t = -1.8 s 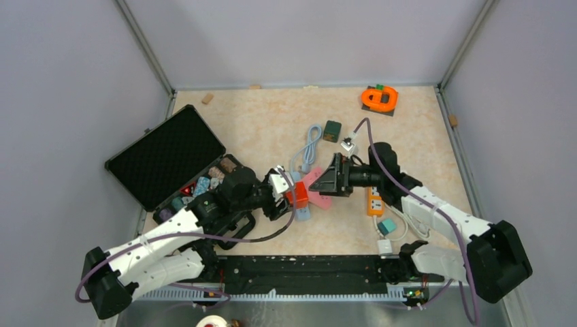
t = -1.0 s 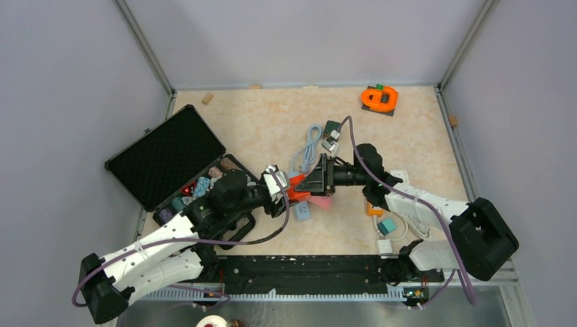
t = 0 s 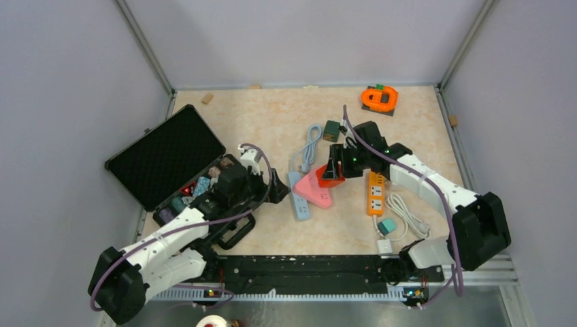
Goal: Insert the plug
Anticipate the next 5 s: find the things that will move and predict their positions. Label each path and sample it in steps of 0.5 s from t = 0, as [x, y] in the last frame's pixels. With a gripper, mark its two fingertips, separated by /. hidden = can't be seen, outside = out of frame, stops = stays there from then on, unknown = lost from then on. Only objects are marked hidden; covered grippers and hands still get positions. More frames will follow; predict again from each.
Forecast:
red cube plug adapter: [329, 176] [327, 172] [326, 172] [325, 170] [324, 168] [323, 167] [321, 166] [319, 166] [316, 166] [313, 163] [311, 163]
robot's left gripper: [269, 186]/[290, 189] [269, 188]/[288, 190] [258, 188]/[279, 192] [253, 189]/[274, 193] [252, 190]/[274, 194] [265, 192]/[283, 194] [278, 190]/[296, 187] [288, 189]/[301, 185] [290, 187]/[301, 184] [289, 183]/[299, 180] [288, 183]/[299, 180]
robot's right gripper: [325, 176]/[338, 175] [322, 172]/[334, 171] [322, 172]/[334, 171] [322, 169]/[334, 168] [320, 168]/[332, 167] [319, 168]/[331, 167] [315, 166]/[327, 165] [313, 167]/[326, 165] [311, 169]/[324, 167] [307, 166]/[320, 163] [307, 166]/[320, 163]

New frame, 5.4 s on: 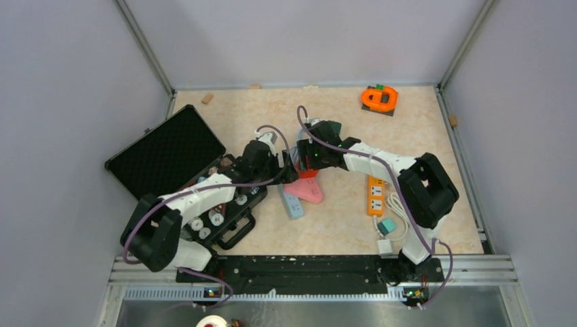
dark green cube plug adapter: [332, 131] [332, 131] [332, 131] [332, 131] [332, 131] [332, 133] [339, 143] [338, 160] [324, 190] [323, 200] [321, 197]
robot's left gripper: [280, 178]/[299, 176] [264, 170]/[285, 171] [257, 186]/[276, 188] [263, 190]/[283, 191] [257, 189]/[278, 190] [255, 191]/[277, 192] [255, 193]/[276, 194] [258, 193]/[278, 192] [267, 199]/[283, 198] [274, 204]/[289, 204] [276, 203]/[290, 204]
robot's right gripper: [301, 169]/[316, 166] [315, 188]/[339, 183] [339, 183]/[364, 184] [341, 168]/[366, 171] [327, 136]/[350, 141] [322, 132]/[341, 135] [334, 147]/[348, 146] [332, 161]/[344, 155] [317, 203]/[320, 189] [320, 213]/[320, 194] [320, 207]/[321, 188]

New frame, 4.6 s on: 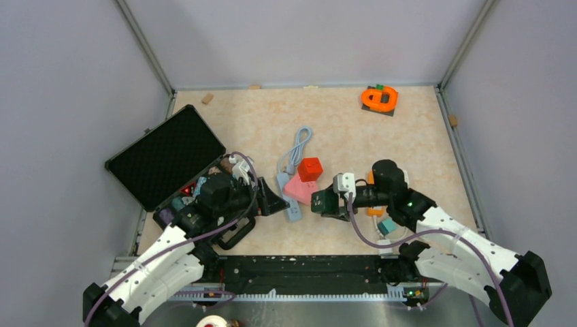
dark green cube plug adapter: [323, 201] [321, 196] [321, 192] [317, 195] [311, 198] [301, 196] [291, 198] [287, 201] [293, 193] [297, 193] [308, 189]
robot's left gripper: [274, 204]/[289, 204] [277, 203]/[290, 204] [277, 202]/[290, 204] [282, 198]/[294, 200] [302, 197]/[314, 206] [305, 197]/[313, 204] [279, 188]/[289, 201] [286, 193]/[292, 211] [294, 185]/[299, 204] [293, 181]/[300, 205] [281, 178]/[298, 199]
robot's right gripper: [320, 212]/[320, 194] [320, 205]/[321, 187] [319, 200]/[322, 183] [317, 199]/[319, 183] [308, 209]/[308, 191] [304, 210]/[306, 189] [296, 196]/[311, 170] [298, 187]/[307, 181] [297, 191]/[299, 191] [295, 192]/[296, 193] [306, 186]/[315, 185]

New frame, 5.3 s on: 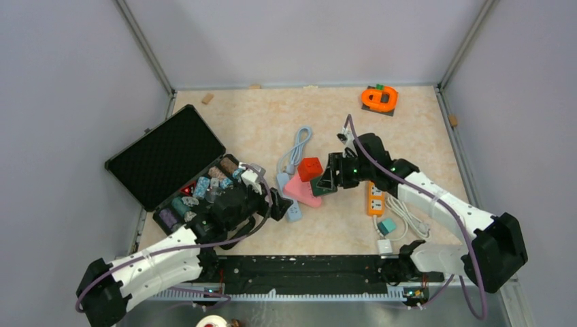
robot's left gripper: [272, 191]/[292, 200] [269, 197]/[292, 202] [272, 193]/[295, 201] [281, 186]/[301, 193] [277, 186]/[296, 191] [277, 188]/[294, 193] [279, 188]/[294, 193] stops

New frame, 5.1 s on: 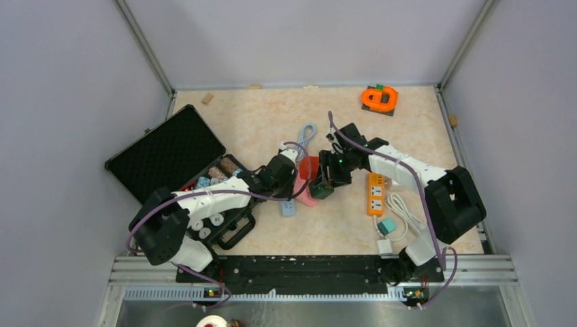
robot's left gripper: [284, 190]/[292, 192] [284, 191]/[291, 193] [277, 192]/[290, 196] [274, 206]/[286, 208] [283, 206]/[292, 207] [285, 204]/[293, 205] [281, 203]/[293, 206] [279, 188]/[293, 191] [280, 198]/[289, 200] [284, 201]/[289, 202] [285, 199]/[289, 200]

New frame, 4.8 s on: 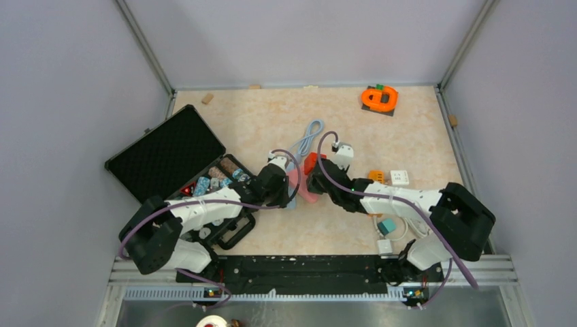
orange power strip: [375, 193] [375, 193] [375, 193] [375, 193] [375, 193] [375, 193] [373, 192] [360, 185] [352, 181] stops
robot's left gripper: [284, 200]/[289, 201] [286, 197]/[289, 198] [286, 196]/[289, 197] [285, 196]/[289, 197] [280, 184]/[300, 187] [274, 187]/[293, 193] [278, 189]/[297, 196] [278, 190]/[297, 196] [278, 191]/[297, 197] stops
robot's right gripper: [312, 178]/[326, 181] [315, 185]/[329, 189] [313, 186]/[328, 190] [312, 187]/[326, 190] [302, 207]/[328, 202] [349, 180]/[375, 186] [364, 198]/[386, 202] [354, 190]/[366, 189] [340, 185]/[360, 184] [387, 161]/[410, 170] [384, 178]/[403, 186]

